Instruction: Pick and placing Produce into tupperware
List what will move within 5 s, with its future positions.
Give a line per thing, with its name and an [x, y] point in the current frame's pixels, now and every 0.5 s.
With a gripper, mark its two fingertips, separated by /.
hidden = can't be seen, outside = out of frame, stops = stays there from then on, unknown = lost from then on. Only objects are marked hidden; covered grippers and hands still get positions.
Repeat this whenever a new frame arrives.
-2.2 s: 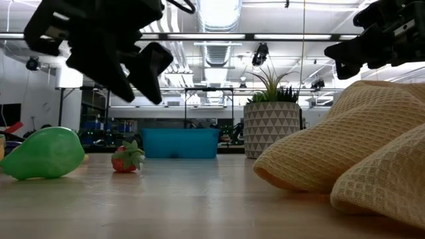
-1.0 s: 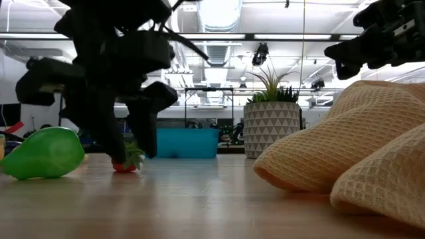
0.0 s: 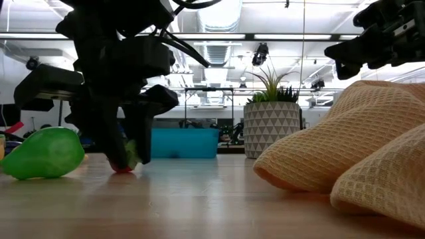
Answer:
red toy strawberry: [124, 158] [119, 159] [110, 159] [107, 158] [101, 157] stops
robot's left gripper: [145, 156]/[127, 159] [142, 156]/[131, 158] [135, 158]/[135, 158] [135, 158]/[135, 158] [138, 151]/[138, 151] [141, 130]/[136, 130] [120, 135]/[117, 133] [107, 150]/[110, 150] [101, 162]/[100, 166] [99, 163]/[95, 165] [101, 164]/[96, 164]

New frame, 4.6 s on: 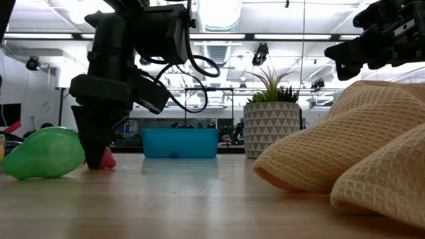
red toy strawberry: [100, 157] [99, 157] [100, 156] [123, 144] [147, 94] [141, 47] [128, 32] [148, 61] [164, 84] [179, 104] [173, 114]
robot's left gripper: [99, 163]/[96, 165] [101, 164]/[96, 164] [105, 164]/[93, 164] [125, 153]/[112, 152] [166, 105]/[154, 103] [152, 47]/[142, 42] [137, 30]/[127, 26] [153, 59]/[149, 57] [168, 87]/[170, 87] [175, 106]/[179, 107] [169, 120]/[173, 122]

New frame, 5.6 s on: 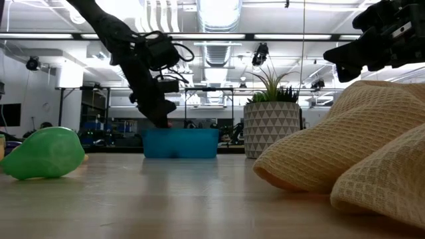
robot's left gripper: [162, 126]/[165, 129] [161, 135]/[164, 138] [160, 135]/[164, 139] [160, 135]/[165, 140] [169, 107]/[175, 110] [173, 19]/[165, 6] outside [176, 10]/outside [189, 55]/[185, 40] [159, 86]/[162, 77] [113, 104]/[120, 103]

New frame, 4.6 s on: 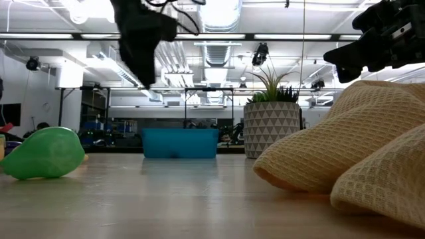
yellow toy banana: [53, 157] [53, 157] [53, 157] [53, 157] [53, 157] [53, 157] [53, 152] [54, 147] [54, 141] [92, 117] [130, 92]
robot's left gripper: [150, 87]/[154, 82] [102, 112]/[110, 112] [70, 129]/[79, 131] [58, 143]/[67, 148] [45, 157]/[48, 168] [43, 158]/[44, 168] [43, 160]/[42, 165] [46, 159]/[43, 163] [61, 147]/[58, 150] [121, 114]/[116, 115] [167, 56]/[163, 55]

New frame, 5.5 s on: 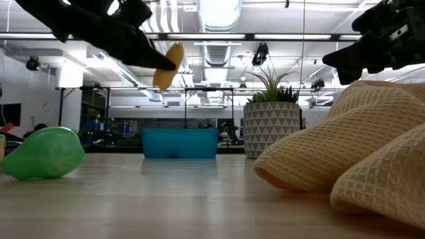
yellow toy banana: [168, 67] [171, 93] [174, 115] [172, 121] [171, 127] hidden hidden hidden hidden hidden hidden
robot's left gripper: [175, 63]/[173, 63] [175, 96]/[176, 97] [175, 115]/[176, 116] [170, 128]/[172, 130] [168, 127]/[170, 129] [167, 127]/[170, 130] [174, 117]/[177, 117] [167, 33]/[156, 23] [145, 1]/outside [125, 52]/[122, 47] [85, 90]/[89, 87]

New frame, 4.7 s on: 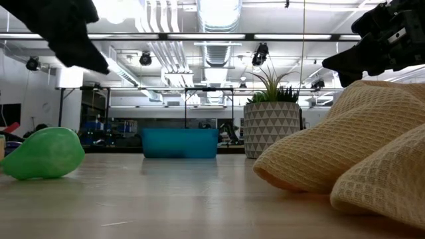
purple toy eggplant: [21, 150] [21, 150] [21, 150] hidden hidden hidden hidden hidden hidden hidden [162, 90]
robot's left gripper: [109, 68]/[109, 62] [56, 106]/[63, 107] [29, 122]/[34, 128] [25, 132]/[30, 138] [10, 144]/[12, 153] [14, 154]/[11, 164] [14, 155]/[11, 162] [17, 153]/[13, 160] [34, 147]/[30, 154] [104, 129]/[100, 131] [161, 91]/[158, 93]

